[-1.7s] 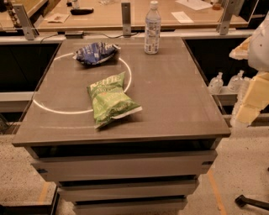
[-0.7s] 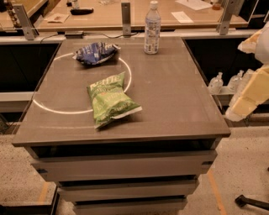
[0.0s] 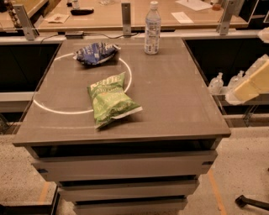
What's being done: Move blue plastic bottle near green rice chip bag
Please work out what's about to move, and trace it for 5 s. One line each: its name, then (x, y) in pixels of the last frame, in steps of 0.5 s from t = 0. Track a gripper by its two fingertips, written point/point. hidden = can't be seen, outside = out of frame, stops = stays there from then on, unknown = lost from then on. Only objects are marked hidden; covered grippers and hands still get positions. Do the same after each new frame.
robot gripper: (231, 100)/(229, 94) (218, 91)/(217, 85) (201, 81)/(202, 76) (185, 64)/(185, 60) (172, 57)/(173, 53) (163, 55)/(165, 51) (160, 53)/(161, 49) (158, 50)/(160, 46) (156, 47)/(159, 43) (155, 44)/(158, 41) (151, 45)/(154, 41)

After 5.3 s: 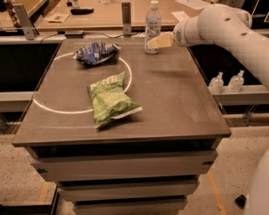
clear plastic bottle with blue label: (153, 30) (153, 30) (153, 30) (152, 30) (152, 29) (150, 28) (151, 26) (156, 24) (161, 20) (161, 24) (157, 34)
robot gripper: (148, 45)/(152, 41) (145, 44)/(150, 39) (142, 44)/(147, 37) (141, 41)/(146, 35) (142, 37)/(148, 32) (140, 35)/(147, 30) (141, 34)/(148, 29) (145, 33)/(152, 28) (150, 29)/(156, 24) (149, 31)/(155, 27) (145, 41)/(150, 36)

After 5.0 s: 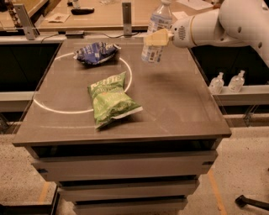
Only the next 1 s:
clear plastic bottle with blue label: (157, 34) (151, 40) (147, 46)
robot gripper: (145, 41)/(150, 36) (138, 51)/(144, 45) (135, 58)/(140, 51)

